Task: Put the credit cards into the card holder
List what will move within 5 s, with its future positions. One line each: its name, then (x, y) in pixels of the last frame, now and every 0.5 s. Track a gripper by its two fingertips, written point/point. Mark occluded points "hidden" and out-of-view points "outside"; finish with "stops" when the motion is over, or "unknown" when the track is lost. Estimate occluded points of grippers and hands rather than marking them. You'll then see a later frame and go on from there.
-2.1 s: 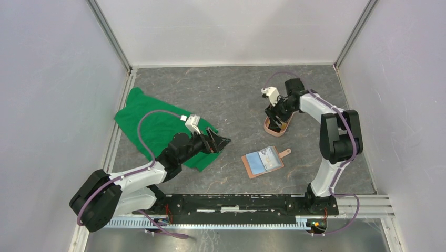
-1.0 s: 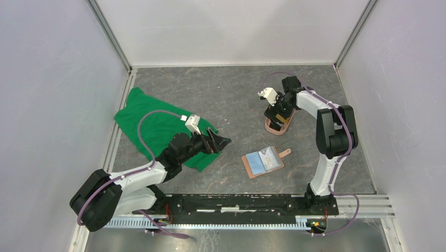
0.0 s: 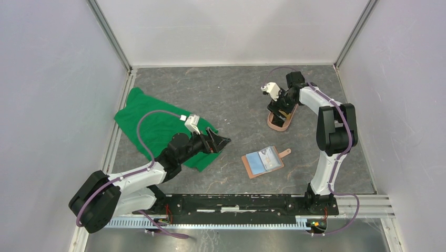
robot's right gripper: (277, 119)/(284, 107) (277, 118)/(284, 105) (278, 115)/(283, 106) (280, 112)/(284, 105) (278, 112)/(285, 101) (277, 113)/(283, 102) (276, 112)/(278, 107) (277, 110)/(280, 104) (277, 110)/(282, 100) (278, 110)/(282, 102) (280, 106)/(285, 99)

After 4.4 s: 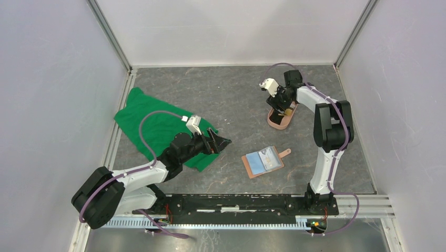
robot's right gripper: (277, 111)/(282, 102) (281, 106)/(285, 99) (279, 109)/(284, 101) (283, 108)/(287, 103) (282, 105)/(287, 98) (281, 108)/(286, 100) (285, 108)/(290, 102) (285, 105)/(290, 97) (284, 108)/(289, 99) (286, 108)/(290, 101) (288, 104)/(292, 98)

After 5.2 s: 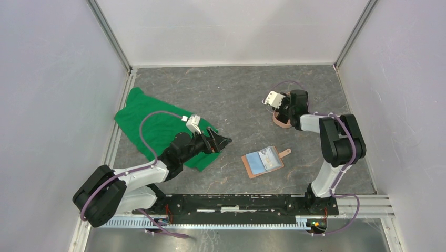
robot's right gripper: (285, 105)/(289, 99) (285, 104)/(289, 98) (288, 103)/(292, 96) (289, 93)/(296, 84) (288, 104)/(297, 96) (289, 107)/(300, 100) (288, 106)/(296, 101) (287, 105)/(291, 103) (282, 110)/(289, 104) (283, 115)/(294, 106) (280, 115)/(290, 107)

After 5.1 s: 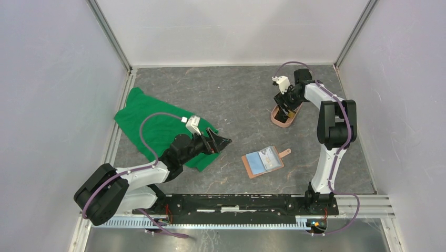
gold credit card with black stripe: (289, 112) (288, 111) (287, 111) (284, 109) (283, 104) (282, 106) (273, 117) (269, 126) (253, 147) (248, 154) (250, 155)
robot's left gripper: (220, 140)/(230, 140) (220, 140)/(230, 140) (219, 140)/(230, 140) (228, 137)/(237, 136) (249, 128)/(255, 124) (262, 118)/(268, 114) (267, 120)/(271, 118) (269, 121)/(269, 121) (244, 145)/(244, 145) (244, 158)/(244, 158) (247, 157)/(247, 157)
robot's right gripper: (281, 114)/(289, 107) (282, 112)/(290, 106) (282, 112)/(288, 107) (283, 113)/(289, 107) (283, 108)/(288, 102) (279, 111)/(285, 102) (271, 124)/(275, 113) (269, 128)/(273, 117) (267, 145)/(268, 124) (258, 159)/(256, 144) (253, 159)/(252, 156)

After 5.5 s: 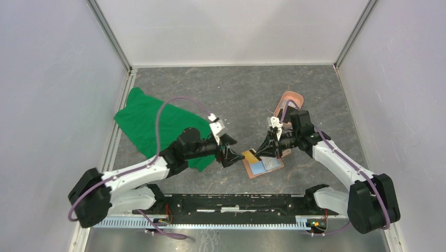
gold credit card with black stripe: (252, 156) (263, 146) (265, 152) (268, 153) (267, 156) (266, 158) (265, 159) (265, 160) (264, 161) stops
robot's left gripper: (237, 142)/(244, 155) (226, 152)/(233, 153) (241, 159)/(248, 159) (243, 161)/(249, 161) (247, 162)/(252, 161) stops
robot's right gripper: (254, 154)/(254, 154) (265, 145)/(265, 145) (267, 150)/(267, 150) (270, 151)/(270, 151) (270, 154)/(270, 154) (268, 156)/(268, 156) (268, 156)/(268, 156) (268, 159)/(268, 159) (267, 159)/(267, 159) (263, 160)/(264, 160) (261, 161)/(265, 159)

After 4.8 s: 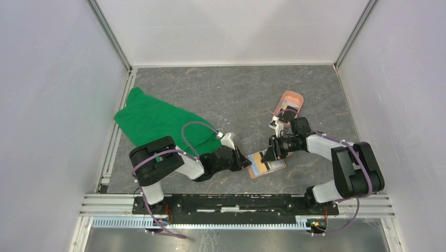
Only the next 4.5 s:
robot's left gripper: (250, 162)/(250, 162) (248, 164)/(249, 164) (247, 161)/(247, 160) (243, 162)/(244, 162) (242, 163)/(243, 163) (242, 166)/(243, 166) (248, 169)/(248, 169) (241, 166)/(245, 166) (234, 168)/(244, 166) (243, 168)/(253, 163)
robot's right gripper: (262, 160)/(264, 159) (260, 163)/(265, 158) (259, 166)/(264, 154) (265, 171)/(266, 156) (268, 161)/(267, 156) (267, 156)/(267, 156) (260, 163)/(260, 163) (266, 150)/(267, 144) (285, 146)/(291, 137) (277, 153)/(278, 152)

